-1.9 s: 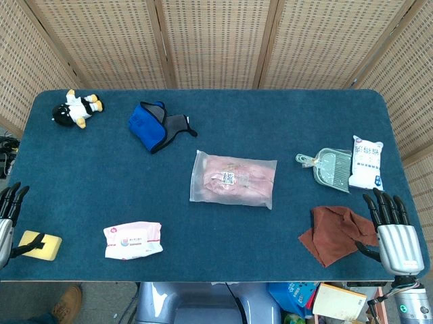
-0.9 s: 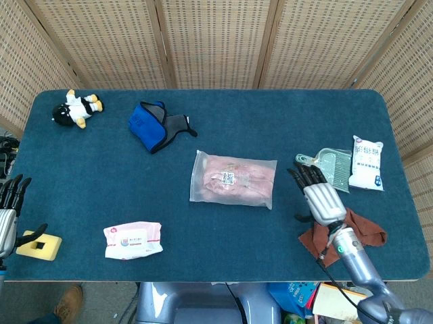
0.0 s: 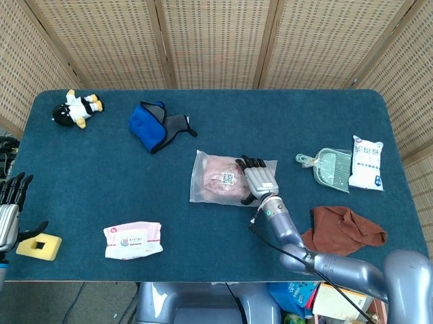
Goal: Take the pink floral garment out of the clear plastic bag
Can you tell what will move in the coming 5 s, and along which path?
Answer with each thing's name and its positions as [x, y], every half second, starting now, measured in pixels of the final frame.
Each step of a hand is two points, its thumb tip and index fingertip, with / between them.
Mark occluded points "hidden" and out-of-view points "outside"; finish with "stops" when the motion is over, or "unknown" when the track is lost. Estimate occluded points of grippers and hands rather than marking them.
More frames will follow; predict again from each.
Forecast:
clear plastic bag: [233, 180] [236, 181] [236, 186] [218, 185] [193, 182] [185, 177] [182, 179] [182, 181] [184, 180] [184, 181] [188, 181]
pink floral garment: [237, 180] [239, 181] [236, 186] [218, 186] [192, 184] [186, 179] [183, 180] [183, 182] [185, 181] stops
left robot hand: [48, 221]/[32, 176] [46, 221]/[31, 174] [49, 221]/[35, 175] [68, 201]/[60, 154] [99, 180]/[103, 136] [131, 182]/[139, 149] [142, 179]/[149, 150] [143, 181]/[150, 153] [146, 188]/[155, 160] [151, 191]/[162, 163] [156, 191]/[167, 166]
right robot hand: [242, 202]/[236, 160] [246, 201]/[240, 168] [246, 200]/[240, 174] [230, 198]/[223, 172] [205, 196]/[198, 169] [198, 192]/[193, 165] [194, 195]/[188, 168] [196, 197]/[189, 170] [198, 195]/[191, 168] [197, 195]/[191, 167] [201, 193]/[193, 166]

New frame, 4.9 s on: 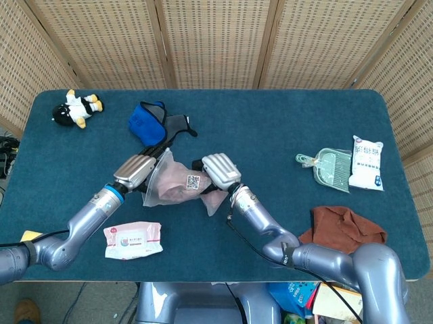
clear plastic bag: [187, 182] [189, 179] [191, 182] [194, 180] [196, 177] [198, 176] stops
pink floral garment: [188, 182] [189, 181] [193, 182] [196, 180] [198, 177] stops
left robot hand: [156, 192]/[166, 166] [158, 189]/[168, 165] [162, 188]/[170, 166] [165, 182]/[173, 161] [167, 177]/[175, 156] stops
right robot hand: [201, 193]/[193, 166] [203, 193]/[196, 165] [207, 194]/[196, 156] [244, 196]/[229, 154] [249, 202]/[252, 182] [235, 219]/[254, 215] [219, 216]/[234, 209] [212, 210]/[223, 204] [213, 208]/[220, 202] stops

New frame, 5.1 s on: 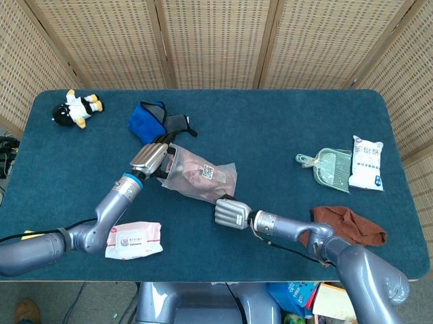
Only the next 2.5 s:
clear plastic bag: [200, 176] [198, 176] [224, 174] [254, 179] [255, 176] [255, 180]
pink floral garment: [200, 176] [199, 176] [180, 170] [127, 167] [116, 169] [116, 173]
left robot hand: [170, 177]/[177, 157] [166, 173]/[172, 159] [141, 157]/[139, 151] [81, 142]/[77, 137] [57, 146]/[52, 140] [32, 163]/[20, 145]
right robot hand: [216, 206]/[220, 200] [222, 204]/[225, 198] [256, 194]/[260, 187] [288, 190]/[293, 184] [291, 187]/[296, 179] [319, 188]/[314, 170]

